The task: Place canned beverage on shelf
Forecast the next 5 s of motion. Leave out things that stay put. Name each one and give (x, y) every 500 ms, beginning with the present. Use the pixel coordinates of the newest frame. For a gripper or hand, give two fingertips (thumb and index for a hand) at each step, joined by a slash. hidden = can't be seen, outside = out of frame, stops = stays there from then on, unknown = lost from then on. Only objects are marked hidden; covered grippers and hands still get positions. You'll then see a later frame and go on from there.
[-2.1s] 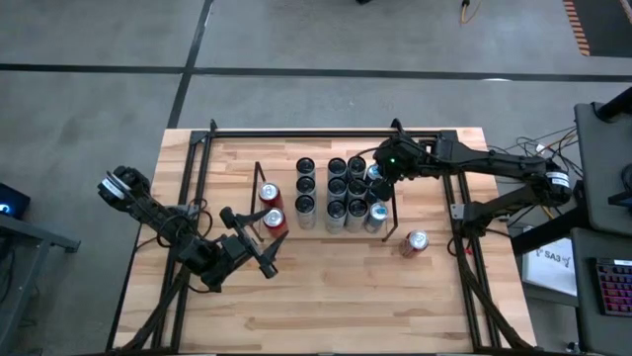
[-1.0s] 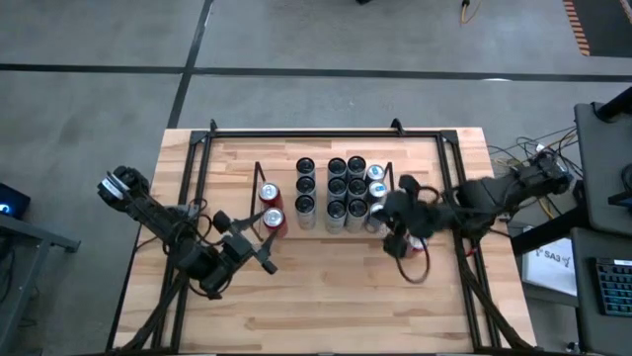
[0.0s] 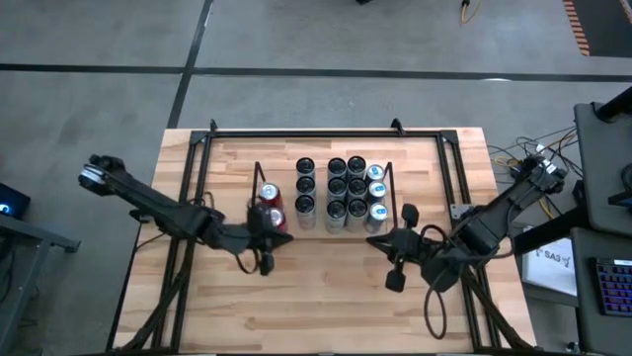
hand on the left: outside outside outside (12, 72)/(11, 81) (41, 101)/(41, 112) (52, 140)/(50, 151) (57, 178)/(51, 191) (40, 206)/(29, 218) (66, 188)/(55, 199) (72, 164)/(63, 174) (72, 140)/(63, 150)
robot's left gripper: (294, 240)/(294, 240) (284, 195)/(284, 195) (264, 186)/(264, 186) (275, 206)/(275, 206) (275, 224)/(275, 224) (271, 221)/(271, 221) (274, 216)/(274, 216) (287, 191)/(287, 191) (291, 190)/(291, 190) (295, 191)/(295, 191) (301, 193)/(301, 193)
robot's right gripper: (367, 240)/(367, 240) (359, 248)/(359, 248) (355, 234)/(355, 234) stops

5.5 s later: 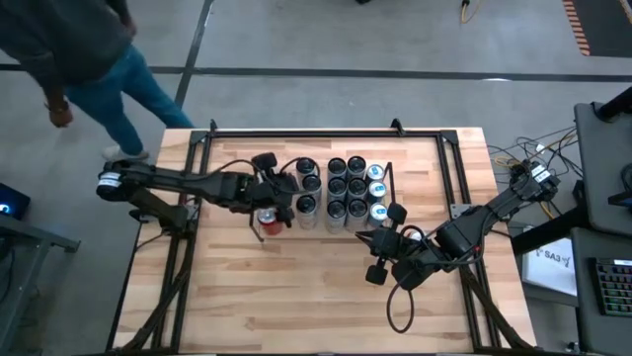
robot's left gripper: (292, 180)/(292, 180) (290, 167)/(290, 167) (297, 168)/(297, 168) (295, 165)/(295, 165) (289, 165)/(289, 165) (300, 169)/(300, 169) (297, 172)/(297, 172) (296, 204)/(296, 204) (299, 206)/(299, 206) (301, 186)/(301, 186) (301, 182)/(301, 182)

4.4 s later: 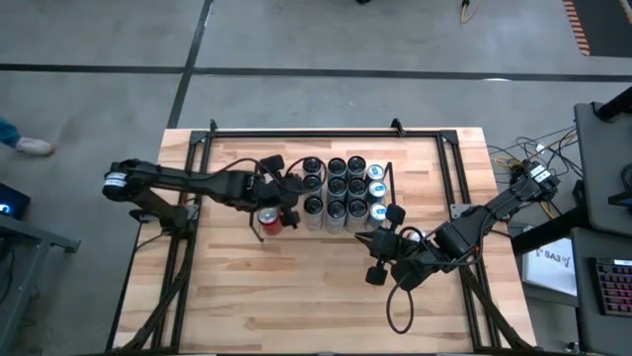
hand on the left: outside outside outside outside (16, 144)/(20, 152) (71, 144)/(75, 151) (140, 133)/(144, 141) (153, 133)/(156, 140) (211, 102)/(213, 109) (265, 105)/(266, 112) (340, 81)/(343, 90)
hand on the right: outside outside (1, 48)/(5, 46) (34, 65)/(44, 67) (95, 73)/(106, 77) (105, 66)/(115, 70) (146, 58)/(156, 59) (165, 53)/(175, 56) (237, 31)/(247, 35) outside (313, 22)/(318, 20)
robot's left gripper: (299, 187)/(299, 187) (304, 186)/(304, 186) (295, 166)/(295, 166) (303, 169)/(303, 169) (300, 164)/(300, 164) (305, 168)/(305, 168) (303, 173)/(303, 173) (308, 210)/(308, 210) (294, 231)/(294, 231) (280, 224)/(280, 224) (280, 224)/(280, 224)
robot's right gripper: (355, 235)/(355, 235) (355, 235)/(355, 235) (355, 235)/(355, 235) (355, 235)/(355, 235) (355, 235)/(355, 235) (355, 235)/(355, 235) (355, 235)/(355, 235) (355, 236)/(355, 235) (354, 237)/(354, 237) (352, 237)/(352, 237) (349, 251)/(349, 251)

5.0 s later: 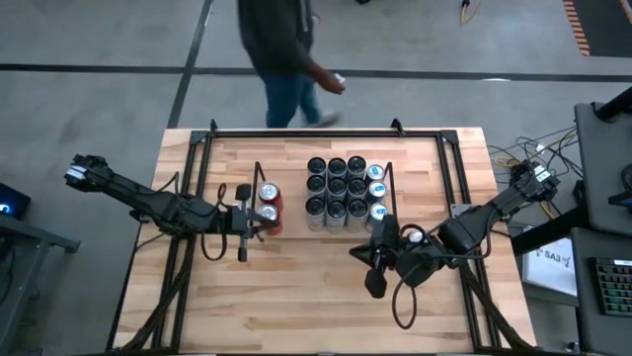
hand on the left: (340, 81)/(343, 90) (370, 83)/(369, 92) (425, 77)/(422, 85) (501, 71)/(497, 80) (539, 61)/(535, 70) outside outside outside outside outside outside
robot's left gripper: (280, 224)/(280, 224) (280, 224)/(280, 224) (280, 224)/(280, 224) (280, 224)/(280, 224) (280, 224)/(280, 224) (280, 225)/(280, 225) (280, 225)/(280, 225) (280, 225)/(280, 225) (280, 225)/(280, 225) (281, 225)/(281, 225) (292, 236)/(292, 236)
robot's right gripper: (349, 251)/(349, 251) (375, 259)/(375, 259) (414, 252)/(414, 252) (413, 252)/(414, 252) (406, 256)/(422, 246) (410, 252)/(433, 240) (411, 250)/(434, 239) (408, 245)/(431, 233) (406, 249)/(428, 237) (408, 249)/(425, 240) (394, 260)/(410, 248)

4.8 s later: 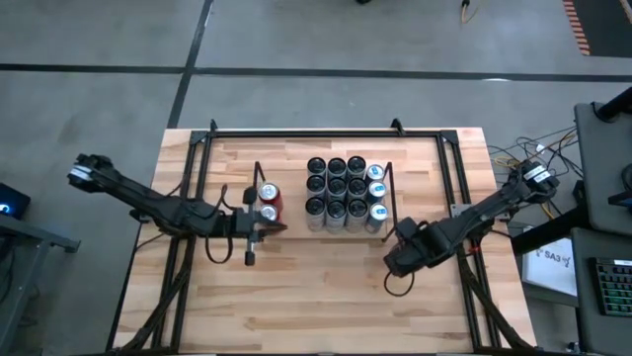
red soda can: hidden (381, 262) (371, 271) (358, 271) (344, 270) (332, 269) (326, 271) (322, 272) (319, 269) (300, 253) (273, 237)
robot's left gripper: (287, 227)/(287, 227) (303, 248)/(303, 248) (325, 268)/(325, 268) (325, 280)/(325, 287) (317, 264)/(322, 290) (319, 266)/(325, 289) (322, 263)/(331, 288) (323, 261)/(333, 284) (322, 257)/(332, 277) (298, 243)/(310, 261) (269, 226)/(282, 246)
robot's right gripper: (402, 255)/(418, 244) (382, 268)/(395, 254) (372, 278)/(384, 261) (354, 287)/(363, 268) (346, 281)/(356, 262) (335, 277)/(345, 258) (329, 278)/(339, 258) (323, 282)/(332, 262) (321, 282)/(331, 259) (328, 278)/(338, 252) (331, 268)/(340, 240)

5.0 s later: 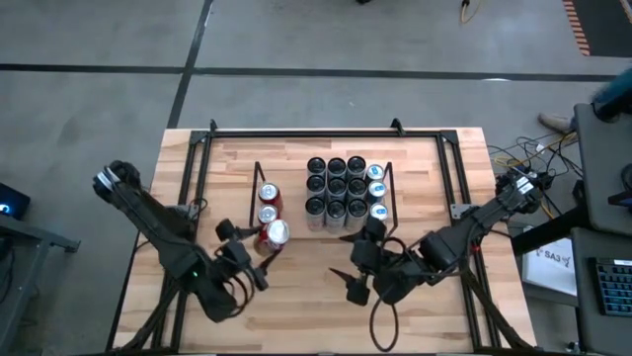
red soda can: (273, 237) (245, 235) (255, 238) (277, 241) (287, 244) (293, 244) (294, 234) (296, 237) (297, 245) (295, 248) (293, 250)
hand on the left: outside outside (437, 3)/(432, 6) outside outside outside (146, 11)/(139, 13) outside outside outside outside
hand on the right: outside (529, 71)/(530, 78) (455, 54)/(457, 62) (391, 61)/(395, 69) (300, 60)/(304, 69) (212, 58)/(216, 67) (146, 67)/(153, 74) (77, 80)/(86, 87) (72, 87)/(81, 92) outside outside
robot's left gripper: (269, 226)/(282, 246) (252, 211)/(256, 240) (260, 227)/(262, 252) (278, 230)/(288, 252) (283, 234)/(297, 252) (288, 236)/(303, 250) (288, 226)/(303, 238) (288, 224)/(304, 236) (295, 238)/(311, 251) (291, 237)/(307, 252) (288, 240)/(304, 256)
robot's right gripper: (331, 268)/(340, 240) (328, 261)/(337, 234) (322, 257)/(330, 229) (305, 248)/(311, 218) (303, 248)/(309, 218) (304, 248)/(309, 218) (304, 248)/(310, 218) (306, 248)/(311, 218) (304, 254)/(306, 225) (300, 260)/(301, 231) (292, 257)/(295, 228)

